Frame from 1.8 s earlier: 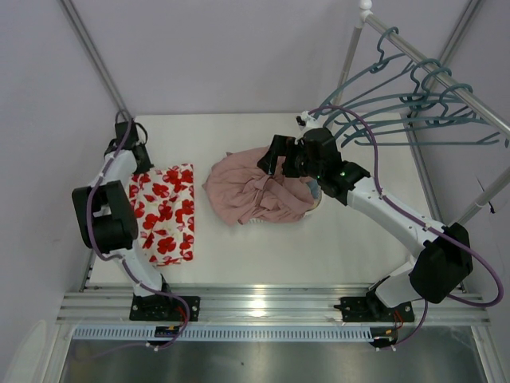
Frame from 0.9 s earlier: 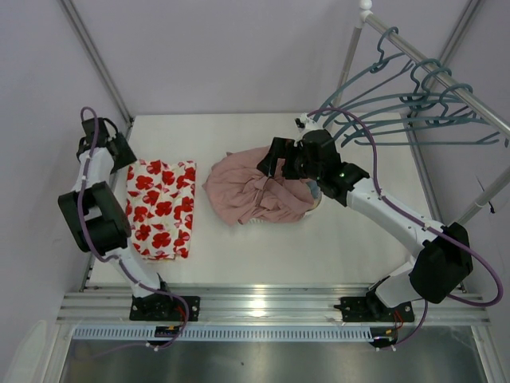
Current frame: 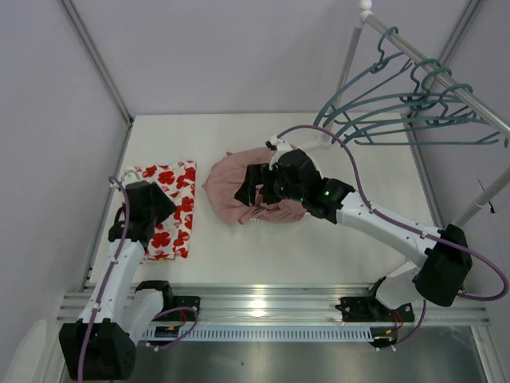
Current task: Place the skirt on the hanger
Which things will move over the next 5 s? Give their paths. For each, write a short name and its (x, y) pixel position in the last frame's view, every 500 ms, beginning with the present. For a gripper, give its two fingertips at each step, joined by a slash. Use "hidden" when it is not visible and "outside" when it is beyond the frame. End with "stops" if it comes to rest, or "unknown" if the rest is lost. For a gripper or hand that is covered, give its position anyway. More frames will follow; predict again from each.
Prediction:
white skirt with red flowers: (159, 210) (163, 210) (165, 211) (165, 211) (165, 210) (166, 215) (168, 221) stops
white laundry basket with pink clothing: (262, 184) (262, 184) (262, 184) (262, 184) (262, 184) (262, 184) (262, 184) (262, 184) (263, 184) (250, 168) (239, 150)
robot's left gripper: (158, 214)/(172, 203) (177, 235)/(180, 231) (183, 229)/(187, 225) (138, 199)/(152, 186) (156, 218)/(169, 207) (158, 223)/(164, 208) (146, 194)/(160, 178) (202, 176)/(220, 174) (214, 192)/(222, 191) (213, 175)/(215, 174) (193, 153)/(196, 152)
robot's right gripper: (237, 195)/(260, 190) (250, 198)/(275, 195) (251, 201)/(276, 198) (256, 197)/(282, 195) (272, 193)/(298, 194) (275, 190)/(301, 192) (268, 187)/(294, 186) (287, 202)/(314, 204) (305, 199)/(332, 205) (307, 197)/(335, 204) (306, 194)/(333, 201)

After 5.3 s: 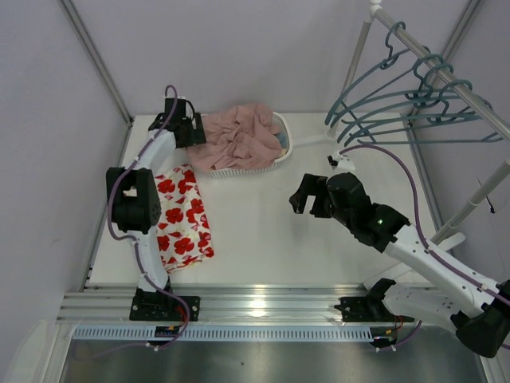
teal plastic hanger: (430, 123) (426, 122) (431, 124) (432, 124) (433, 124) (434, 124) (434, 124) (434, 115) (434, 100) (431, 100) (405, 117)
robot's left gripper: (179, 146)/(201, 141) (196, 85)/(224, 95) (284, 94)/(304, 112) (259, 98)/(287, 108) (232, 124)/(260, 132) (206, 131)/(235, 137) (193, 134)/(222, 140) (182, 133)/(210, 137) (181, 136)/(208, 139) (181, 141)/(208, 144) (182, 144)/(209, 148)
robot's right gripper: (291, 199)/(317, 201) (272, 227)/(297, 219) (288, 224)/(315, 215) (330, 124)/(366, 134) (386, 109)/(417, 131) (388, 104)/(412, 124) (384, 98)/(407, 118) (398, 99)/(410, 110) (398, 104)/(401, 106) (402, 106)/(403, 107) (382, 125)/(383, 126)

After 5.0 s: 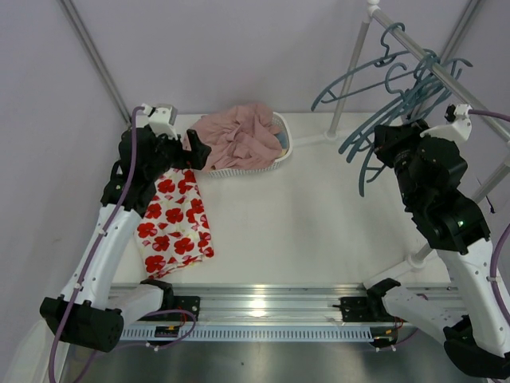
white skirt with red flowers: (168, 221) (168, 221) (168, 221) (168, 221) (168, 221) (168, 221) (168, 221) (168, 221) (174, 221) (188, 221) (216, 217)
teal plastic hanger: (403, 119) (376, 151) (355, 172) (323, 194) (298, 212) (278, 223) (260, 224) (274, 225) (285, 220) (292, 218) (295, 220)
robot's left gripper: (182, 144)/(209, 148) (184, 147)/(211, 151) (186, 151)/(212, 155) (188, 157)/(213, 161) (189, 163)/(214, 166) (186, 176)/(211, 180) (195, 196)/(216, 196) (178, 224)/(201, 217) (166, 245)/(184, 228) (206, 247)/(216, 231) (245, 224)/(260, 209)
robot's right gripper: (381, 126)/(382, 127) (358, 156)/(359, 157) (330, 184)/(331, 185) (293, 206)/(294, 207) (278, 233)/(279, 233) (255, 230)/(256, 231) (257, 237)/(258, 237) (269, 237)/(270, 237) (276, 229)/(277, 229) (286, 227)/(286, 227) (291, 229)/(292, 229)

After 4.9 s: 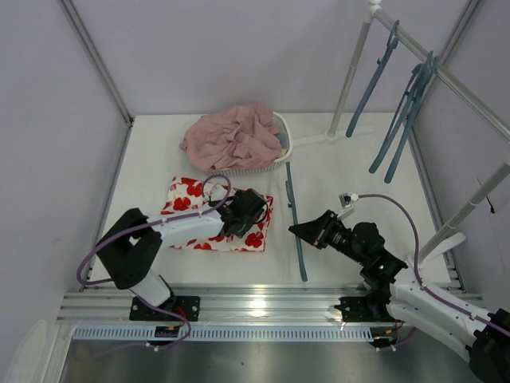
white skirt with red flowers: (216, 217) (216, 217) (216, 217) (216, 217) (218, 217) (231, 219) (237, 219) (242, 221) (248, 223) (251, 223) (253, 223)
teal plastic hanger: (295, 219) (296, 225) (300, 225) (303, 221) (307, 213) (308, 218) (308, 220) (307, 221) (307, 220) (314, 221) (326, 222)
robot's left gripper: (246, 226)/(258, 211) (223, 215)/(245, 211) (243, 217)/(264, 224) (254, 225)/(273, 231) (263, 223)/(267, 224) (274, 229)/(274, 229) (275, 220)/(275, 220) (271, 206)/(271, 206) (278, 210)/(278, 210) (273, 212)/(293, 215) (270, 216)/(290, 220)
robot's right gripper: (290, 227)/(291, 228) (292, 234)/(292, 234) (295, 236)/(296, 236) (298, 229)/(298, 229) (304, 224)/(304, 224) (305, 227)/(305, 227) (303, 229)/(303, 230) (303, 229)/(303, 229) (301, 227)/(302, 227) (310, 230)/(310, 230) (319, 232)/(320, 233)

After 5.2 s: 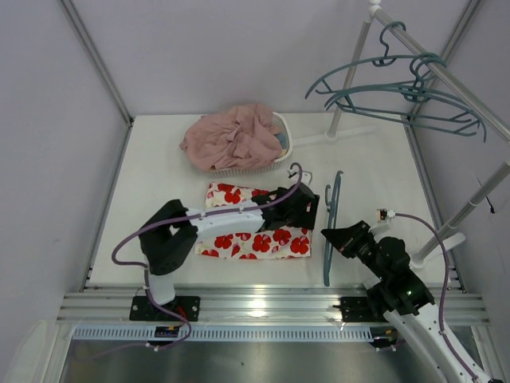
white skirt with red flowers: (254, 223) (254, 223) (234, 225) (210, 224) (204, 223) (201, 223) (194, 223) (200, 225) (222, 226) (234, 226) (244, 225)
teal plastic hanger: (331, 223) (340, 221) (334, 225) (322, 227) (318, 223) (318, 220) (317, 221) (309, 222) (300, 220) (297, 224) (294, 227)
robot's left gripper: (291, 215)/(313, 221) (293, 224)/(316, 226) (271, 228)/(291, 221) (236, 229)/(260, 230) (236, 222)/(257, 232) (241, 222)/(259, 232) (244, 226)/(244, 226) (249, 231)/(249, 231) (270, 224)/(270, 224) (288, 216)/(288, 216) (296, 215)/(296, 215)
robot's right gripper: (323, 231)/(324, 231) (331, 227)/(332, 228) (328, 230)/(329, 230) (313, 234)/(313, 235) (310, 231)/(311, 231) (312, 229)/(313, 229) (313, 229)/(313, 229) (304, 231)/(304, 231) (295, 229)/(295, 229) (292, 232)/(293, 233) (287, 234)/(288, 234)

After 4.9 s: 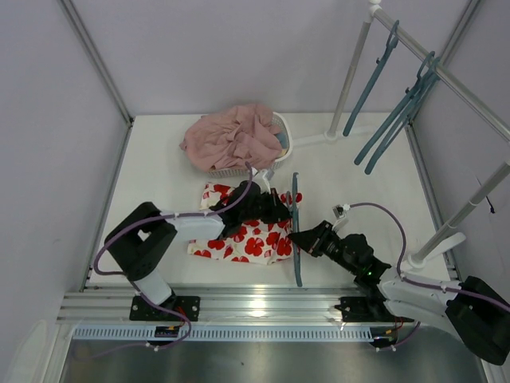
white skirt with red flowers: (243, 226) (248, 225) (254, 225) (252, 224) (253, 224) (253, 224) (254, 224) (262, 223) (237, 222) (229, 224) (222, 227)
teal plastic hanger: (295, 227) (295, 225) (299, 222) (304, 217) (304, 225) (321, 223) (332, 229) (333, 226) (319, 230) (307, 229) (295, 228)
robot's left gripper: (293, 215)/(293, 215) (299, 211)/(299, 211) (307, 218)/(308, 217) (286, 216)/(301, 211) (265, 213)/(283, 208) (264, 222)/(286, 224) (292, 226)/(314, 233) (301, 227)/(310, 230) (275, 224)/(275, 224) (247, 225)/(264, 225) (255, 202)/(276, 205)
robot's right gripper: (289, 235)/(289, 235) (286, 231)/(287, 232) (291, 229)/(292, 229) (295, 227)/(296, 228) (297, 234)/(298, 234) (312, 237)/(313, 237) (320, 240)/(321, 240) (322, 236)/(323, 237) (310, 241)/(310, 241) (292, 241)/(292, 241) (289, 240)/(290, 240)

